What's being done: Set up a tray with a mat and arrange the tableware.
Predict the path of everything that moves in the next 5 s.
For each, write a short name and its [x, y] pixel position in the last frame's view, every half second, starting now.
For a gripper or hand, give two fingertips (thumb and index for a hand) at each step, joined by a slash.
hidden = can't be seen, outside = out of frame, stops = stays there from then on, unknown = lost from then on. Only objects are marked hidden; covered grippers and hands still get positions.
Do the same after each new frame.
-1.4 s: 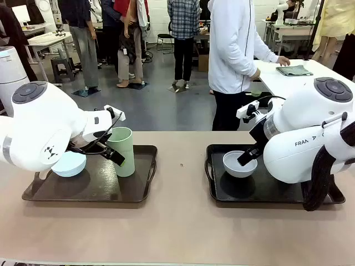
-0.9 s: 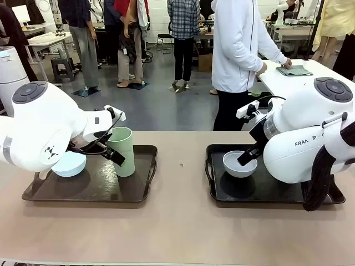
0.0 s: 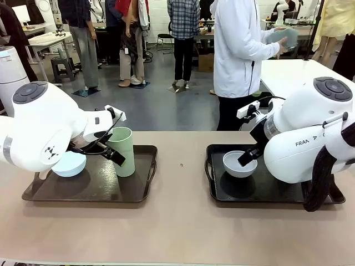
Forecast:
teal cloth mat: [283, 39] [267, 41] [252, 42] [236, 44] [241, 54] [252, 69] [255, 77] [268, 76] [266, 80] [258, 82] [247, 81]
hand on the left: [287, 38]/[287, 48] [268, 38]/[267, 47] [249, 38]/[246, 46] [230, 39]/[226, 46] [232, 49]/[228, 55] [238, 53]/[238, 65] [238, 58]/[240, 72] [252, 58]/[254, 70] [255, 60]/[253, 70] [249, 59]/[250, 68] [237, 55]/[245, 65]
hand on the right: [278, 29]/[287, 28] [267, 33]/[272, 34] [255, 36]/[256, 41] [243, 39]/[241, 47] [252, 47]/[249, 58] [268, 65]/[265, 75] [274, 69]/[270, 79] [290, 66]/[287, 73] [289, 69]/[284, 79] [283, 75]/[279, 85] [274, 84]/[275, 91]
robot's left gripper: [122, 164]/[105, 152] [105, 162]/[86, 151] [103, 164]/[84, 152] [101, 166]/[81, 154] [109, 157]/[92, 152] [74, 116]/[81, 133] [71, 109]/[82, 130] stops
robot's right gripper: [260, 151]/[241, 163] [284, 174]/[253, 185] [284, 175]/[253, 184] [319, 160]/[296, 153] [303, 152]/[287, 140] [345, 130]/outside [345, 137]/outside stops

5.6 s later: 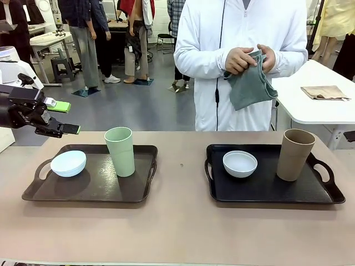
teal cloth mat: [250, 83] [252, 91] [253, 93] [255, 83] [252, 69] [247, 71] [241, 73] [241, 79] [244, 86] [245, 86] [244, 83]
hand on the left: [254, 49]/[257, 64] [255, 57]/[256, 69] [254, 57]/[258, 70] [244, 54]/[247, 60] [211, 43]/[213, 47] [233, 28]/[235, 33] [255, 13]/[256, 18] [257, 22]/[260, 24] [255, 37]/[258, 34] [252, 41]/[255, 42] [245, 38]/[248, 44]
hand on the right: [258, 45]/[262, 60] [263, 60]/[265, 66] [262, 58]/[264, 64] [273, 54]/[270, 62] [310, 72]/[301, 75] [292, 62]/[285, 68] [274, 53]/[269, 62] [265, 48]/[263, 57] [258, 44]/[259, 52] [255, 42]/[258, 49] [261, 43]/[262, 50]
robot's left gripper: [69, 110]/[79, 130] [114, 101]/[109, 111] [159, 89]/[137, 82] [167, 98]/[144, 92] [196, 104]/[170, 100] [198, 103]/[171, 101] [212, 105]/[185, 113] [216, 112]/[188, 121] [226, 136]/[198, 138] [238, 139]/[209, 139] [239, 145]/[212, 146]
robot's right gripper: [347, 137]/outside outside outside outside outside outside [340, 109]/[349, 127] [345, 107]/[354, 125] [333, 125]/[347, 139] [330, 122]/[345, 137] [308, 132]/[322, 146]

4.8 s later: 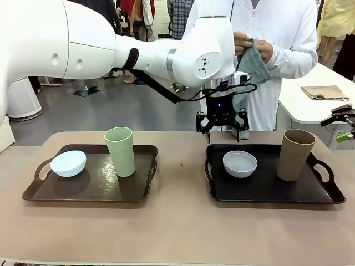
light grey bowl: [240, 164] [240, 164] [240, 164] [240, 164] [240, 164] [240, 164] [243, 165] [246, 163] [248, 154] [254, 125] [254, 125]
brown cup: [295, 155] [295, 155] [295, 155] [295, 155] [295, 155] [293, 155] [292, 155] [294, 152] [300, 144] [314, 127] [321, 124]
teal cloth mat: [245, 84] [243, 80] [251, 80] [244, 78] [237, 75] [242, 81] [248, 85] [254, 76] [256, 71] [258, 109] [266, 155]
hand on the left: [248, 39]/[252, 45] [239, 38]/[241, 43] [212, 26]/[216, 33] [227, 14]/[230, 20] [242, 3]/[244, 7] [254, 21]/[255, 31] [236, 42]/[236, 50] [217, 39]/[216, 44] [205, 29]/[204, 36] [207, 82]/[206, 90] [213, 152]/[215, 163]
hand on the right: [256, 42]/[258, 48] [270, 45]/[268, 53] [299, 39]/[293, 48] [292, 62]/[290, 72] [285, 85]/[286, 97] [257, 44]/[255, 54] [272, 32]/[269, 41] [297, 24]/[298, 30] [315, 26]/[320, 31] [324, 59]/[326, 70] [330, 182]/[338, 186]
robot's left gripper: [238, 141]/[210, 142] [239, 152]/[212, 153] [236, 159]/[210, 158] [241, 158]/[216, 157] [241, 159]/[216, 159] [234, 164]/[225, 164] [233, 167]/[227, 167] [229, 167]/[228, 167] [233, 157]/[232, 157] [235, 125]/[234, 125] [234, 128]/[233, 128]
robot's right gripper: [322, 126]/[337, 140] [299, 142]/[314, 156] [297, 147]/[313, 160] [290, 152]/[305, 164] [284, 154]/[299, 166] [284, 159]/[289, 163] [285, 161]/[287, 162] [284, 158]/[292, 165] [288, 143]/[303, 156] [300, 127]/[317, 142] [305, 123]/[325, 140]

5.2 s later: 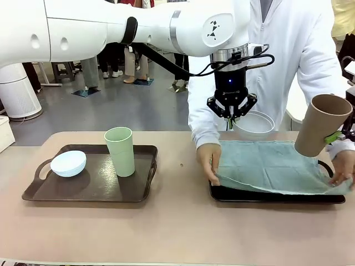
light grey bowl: [254, 125] [254, 125] [254, 125] [254, 125] [254, 125] [252, 127] [251, 130] [249, 141] [248, 152] [247, 163] [244, 167]
brown cup: [321, 125] [321, 125] [321, 125] [321, 125] [321, 125] [321, 126] [319, 128] [314, 137] [308, 147] [303, 156] [302, 160]
teal cloth mat: [272, 168] [277, 183] stops
hand on the left: [215, 172]/[217, 185] [218, 173]/[215, 195] [201, 125]/[202, 137] [205, 127]/[203, 137] [209, 130]/[204, 137] outside outside outside outside [324, 100]/[332, 96] [328, 100]/[337, 96]
hand on the right: [330, 182]/[338, 186] [331, 188]/[338, 199] [330, 145]/[338, 154] [310, 140]/[316, 148] [291, 136]/[294, 142] [276, 127]/[279, 133] [265, 115]/[268, 122] outside outside outside outside
robot's left gripper: [234, 128]/[233, 128] [234, 128]/[233, 128] [234, 128]/[233, 128] [234, 128]/[233, 128] [234, 128]/[233, 128] [234, 128]/[233, 128] [232, 130]/[231, 130] [229, 151]/[228, 150] [230, 157]/[229, 157] [231, 163]/[230, 163] [228, 166]/[227, 166]
robot's right gripper: [305, 125]/[325, 141] [304, 125]/[324, 141] [304, 125]/[324, 141] [304, 125]/[324, 141] [304, 125]/[324, 141] [304, 125]/[324, 141] [303, 127]/[323, 144] [292, 148]/[312, 163] [290, 152]/[310, 167] [289, 156]/[308, 171] [288, 160]/[306, 175]

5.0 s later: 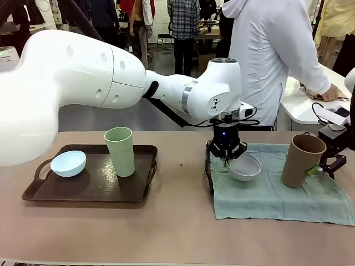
beige cloth mat: [325, 93] [327, 91] [315, 76] [302, 61] [290, 46] [257, 39] hidden hidden hidden [146, 49] [129, 54]
hand on the left: [328, 100]/[337, 96] [333, 95]/[341, 93] [317, 77]/[323, 77] [302, 58]/[305, 61] [286, 39]/[287, 45] [250, 31]/[252, 37] outside outside outside [145, 34]/[143, 40] [126, 38]/[124, 44]
hand on the right: outside outside outside outside [302, 35]/[300, 44] [271, 26]/[267, 34] outside outside outside [144, 60]/[141, 68] [129, 62]/[126, 69]
robot's left gripper: [228, 166]/[227, 166] [236, 166]/[217, 164] [235, 169]/[215, 167] [236, 163]/[211, 161] [239, 159]/[213, 156] [216, 138]/[187, 133] [212, 135]/[182, 129] [214, 135]/[184, 129] [212, 130]/[182, 125] [157, 101]/[126, 93] [137, 94]/[106, 86]
robot's right gripper: [288, 160]/[306, 175] [287, 160]/[308, 176] [292, 160]/[312, 175] [301, 158]/[321, 174] [316, 152]/[333, 168] [331, 117]/[338, 122] [336, 114]/[339, 118] [335, 114]/[339, 119] [340, 116]/[342, 119] outside/[344, 126] [354, 132]/[338, 125]

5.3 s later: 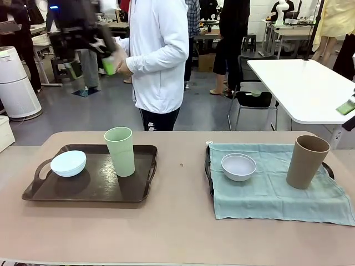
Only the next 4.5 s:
beige cloth mat: [117, 57] [109, 63] [104, 71] [99, 79] [96, 86] [93, 93] [93, 91] [96, 86] [94, 86] [92, 87]
hand on the left: [112, 40]/[110, 47] [100, 45]/[99, 50] [93, 55]/[93, 62] [85, 66]/[88, 75] [82, 73]/[87, 82] [80, 80]/[85, 89] [78, 78]/[82, 88] [81, 68]/[82, 77] [86, 62]/[86, 70] [92, 55]/[90, 62]
hand on the right: [118, 63]/[115, 69] [117, 71]/[117, 78] [114, 72]/[114, 79] [111, 72]/[110, 79] [107, 75]/[105, 82] [103, 81]/[102, 88] [106, 79]/[105, 85] [111, 72]/[109, 79] [104, 65]/[101, 73] [98, 58]/[94, 66]
robot's left gripper: [112, 76]/[83, 78] [73, 97]/[57, 106] [87, 55]/[83, 78] [48, 49]/[61, 82] [54, 38]/[65, 71] [53, 39]/[65, 72] [54, 39]/[65, 72] [54, 39]/[65, 72] [54, 39]/[65, 72] [56, 44]/[64, 74]
robot's right gripper: [346, 130]/[339, 115] outside outside outside outside outside outside outside outside outside

